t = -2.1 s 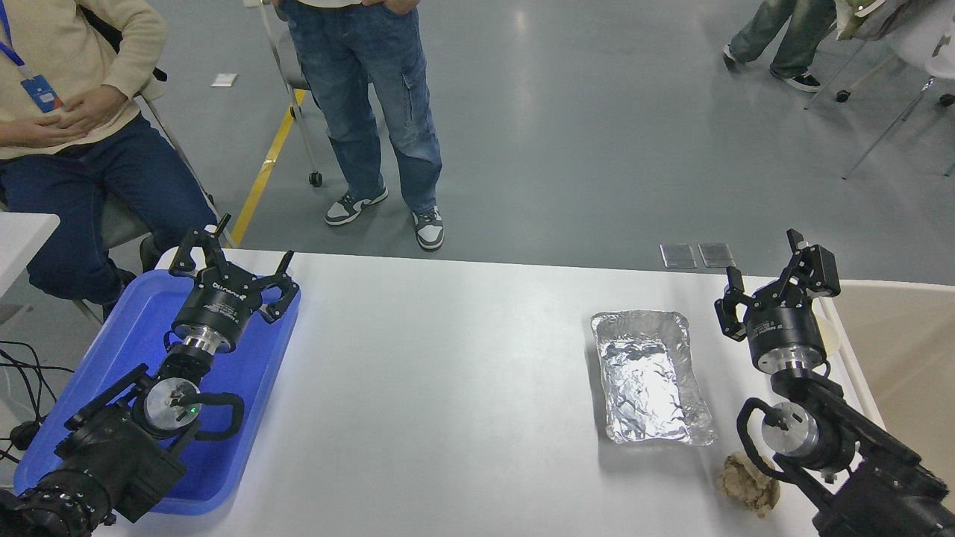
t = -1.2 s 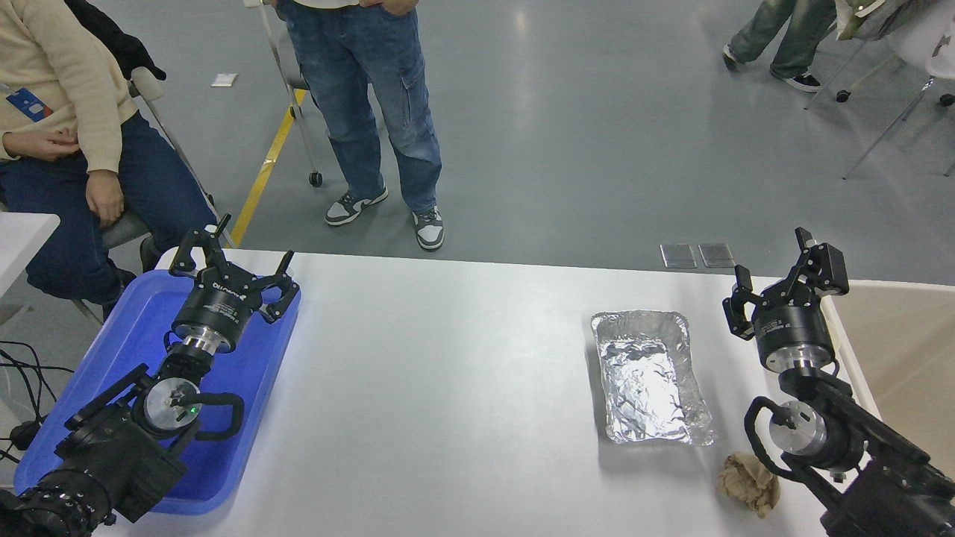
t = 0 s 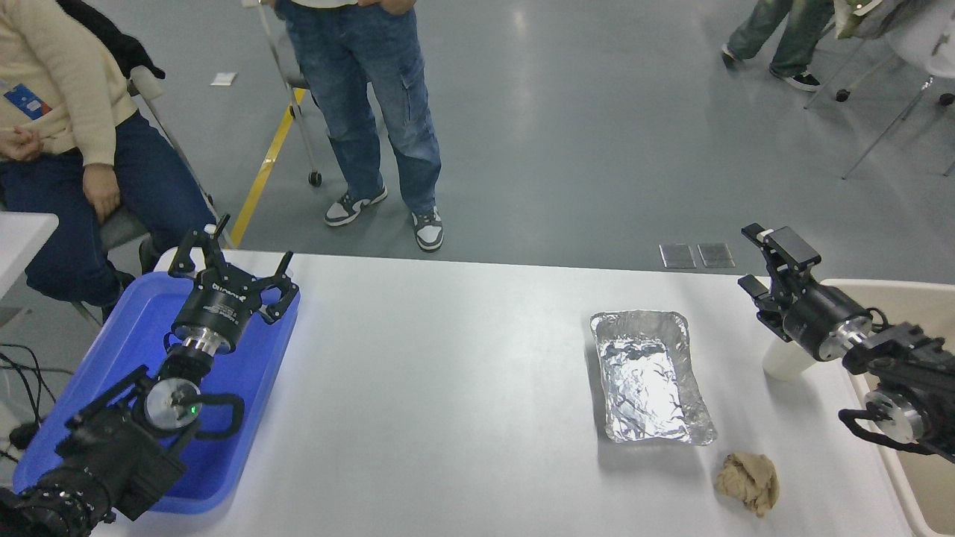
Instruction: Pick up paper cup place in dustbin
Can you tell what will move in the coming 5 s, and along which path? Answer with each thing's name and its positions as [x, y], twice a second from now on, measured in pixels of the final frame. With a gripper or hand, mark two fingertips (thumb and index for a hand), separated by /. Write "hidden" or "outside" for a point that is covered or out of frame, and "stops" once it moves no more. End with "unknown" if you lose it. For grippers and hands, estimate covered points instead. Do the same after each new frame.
seated person's left hand: [30, 131]/[40, 143] outside [10, 149]/[17, 158] [13, 149]/[22, 158] outside [7, 136]/[16, 148] outside [16, 146]/[27, 155] stops
robot's right gripper: [743, 231]/[741, 278] [715, 284]/[748, 321] [737, 329]/[798, 356] [750, 284]/[827, 284] [782, 251]/[867, 248] [804, 259]/[886, 258] [787, 272]/[863, 269] [784, 284]/[850, 293] [792, 292]/[856, 297] [803, 314]/[867, 322] [814, 328]/[874, 337]

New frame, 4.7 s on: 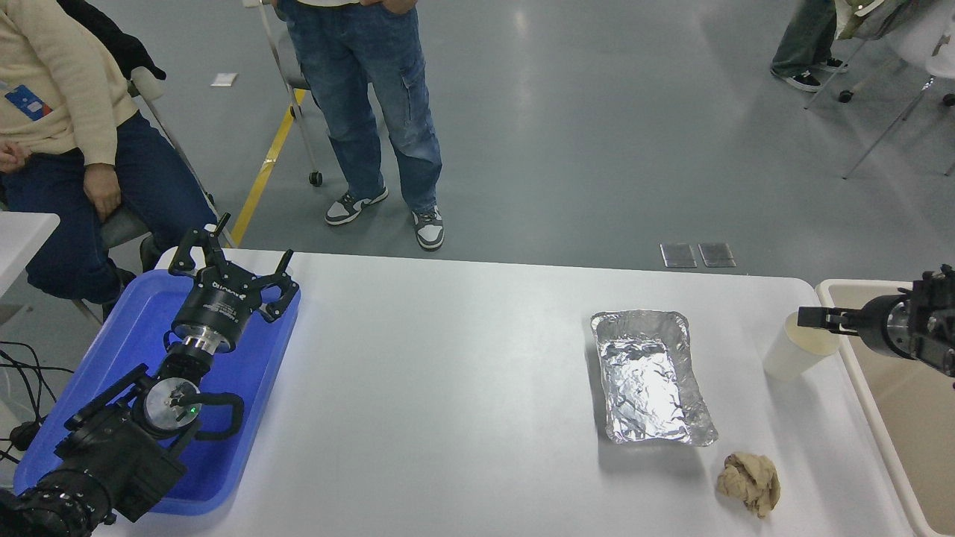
white paper cup: [801, 346] [801, 346] [799, 346] [795, 353] [801, 345] [833, 288] [882, 216] [919, 172] [949, 191] hidden hidden
robot's right gripper: [810, 321]/[875, 330] [817, 332]/[865, 340] [828, 345]/[828, 345] [818, 354]/[818, 354] [834, 345]/[834, 345] [871, 281]/[871, 281] [937, 209]/[937, 209] outside outside outside outside

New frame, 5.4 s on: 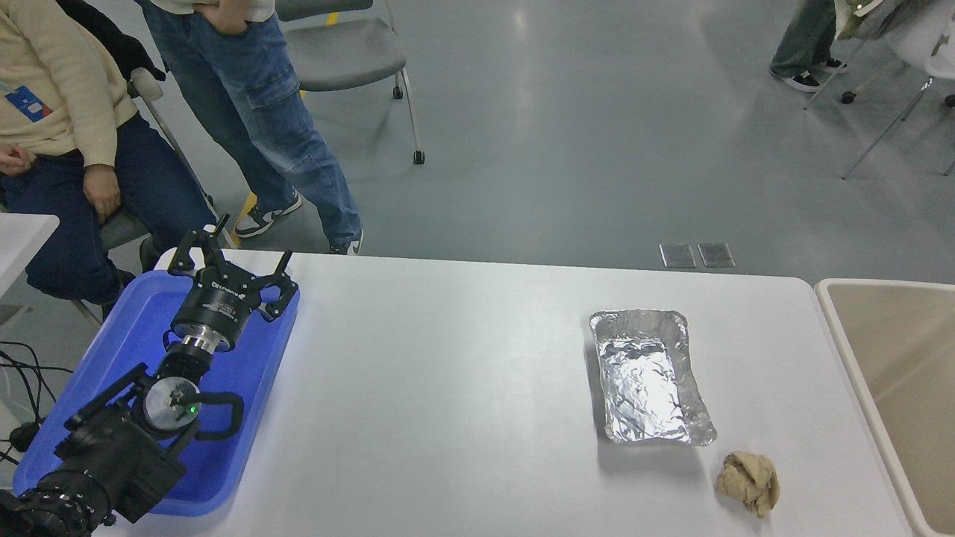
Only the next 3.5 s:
robot's right gripper: outside outside outside outside outside outside outside [909, 312]/outside

